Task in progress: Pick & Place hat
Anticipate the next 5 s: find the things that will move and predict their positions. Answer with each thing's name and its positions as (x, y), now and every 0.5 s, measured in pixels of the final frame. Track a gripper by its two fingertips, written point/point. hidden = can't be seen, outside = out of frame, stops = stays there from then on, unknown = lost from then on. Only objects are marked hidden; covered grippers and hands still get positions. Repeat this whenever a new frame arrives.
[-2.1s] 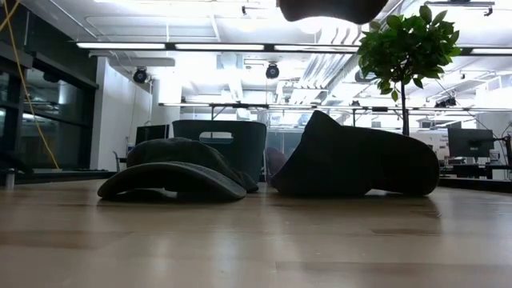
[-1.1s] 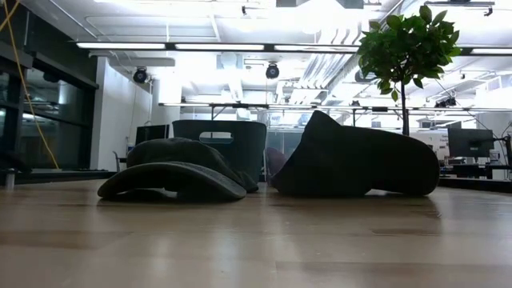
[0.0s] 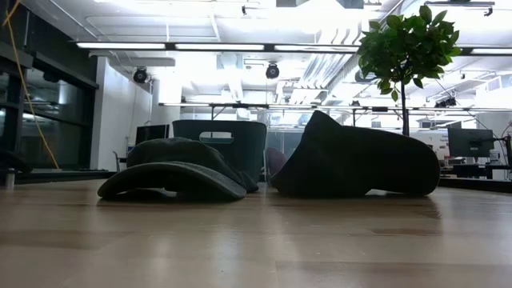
maroon baseball cap: hidden hidden hidden hidden hidden (352, 14) (352, 16) (352, 18) (346, 17) (342, 18) (326, 25)

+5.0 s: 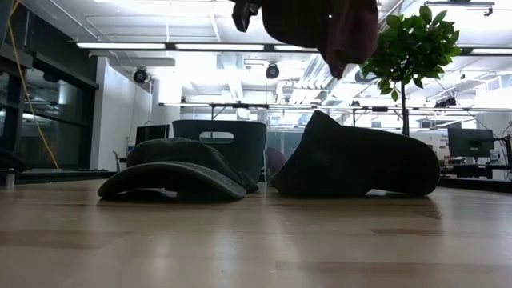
maroon baseball cap: (326, 25) (328, 22) (322, 19) (320, 18) (322, 16) (325, 15) (323, 14) (320, 14) (317, 14) (312, 17) (307, 18)

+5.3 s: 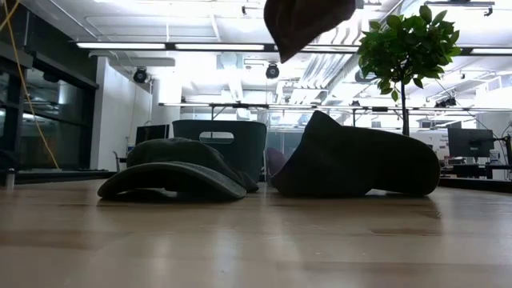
maroon baseball cap: (304, 18) (278, 31) (288, 58) (293, 74) (298, 87) (298, 89) (298, 90) (296, 93) (294, 93) (291, 92) (287, 94)
robot's right gripper: outside (288, 1)/(288, 1) (296, 34)/(296, 34) (310, 54)/(310, 54) (307, 69)/(307, 69) (309, 72)/(309, 72) (312, 69)/(312, 69) (301, 73)/(301, 74) (300, 68)/(304, 78) (292, 64)/(300, 79) (287, 64)/(301, 77)

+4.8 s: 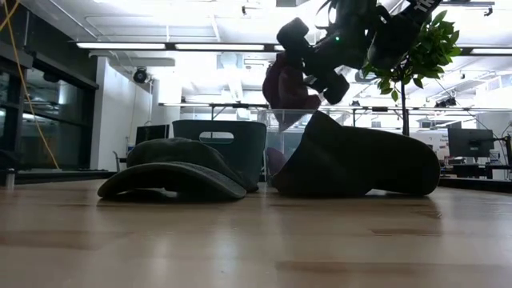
maroon baseball cap: (288, 90) (286, 99) (300, 111) (293, 124) (291, 126) stops
robot's right gripper: (288, 63)/(301, 79) (286, 62)/(302, 73) (304, 57)/(324, 51) (310, 46)/(329, 37) outside (233, 6)/(248, 16) (272, 65)/(287, 68) (278, 80)/(290, 79) (274, 91)/(286, 91) (274, 97)/(282, 98) (279, 97)/(279, 97)

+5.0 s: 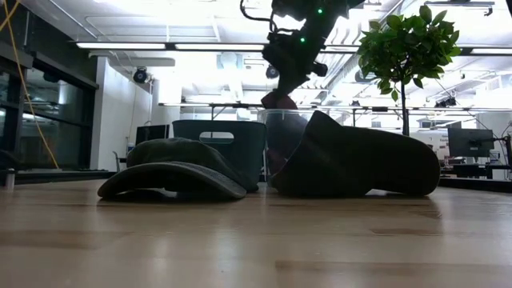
maroon baseball cap: (290, 128) (288, 98) (289, 87) (294, 104) (300, 120) (304, 132) (305, 136) (306, 137) (306, 137) (306, 138) (306, 142)
robot's right gripper: (279, 97)/(279, 97) (286, 64)/(287, 64) (291, 58)/(291, 58) (288, 78)/(288, 78) (305, 95)/(307, 95) (313, 100)/(326, 99) (318, 77)/(326, 77) (320, 78)/(321, 78) (309, 95)/(309, 95) (305, 114)/(305, 114) (314, 117)/(314, 117)

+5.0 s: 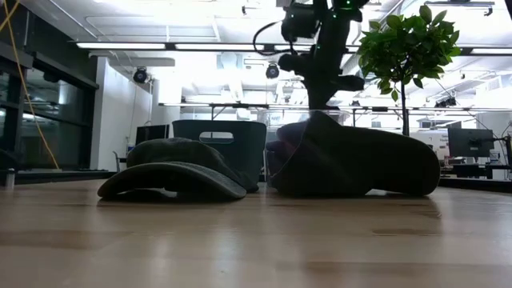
robot's right gripper: (314, 117)/(314, 117) (305, 106)/(305, 106) (322, 122)/(322, 122) (313, 125)/(313, 125) (323, 104)/(323, 104) (330, 119)/(330, 119) (330, 134)/(330, 134) (319, 110)/(319, 110) (296, 77)/(300, 78) (305, 54)/(308, 62) (353, 24)/(346, 37)

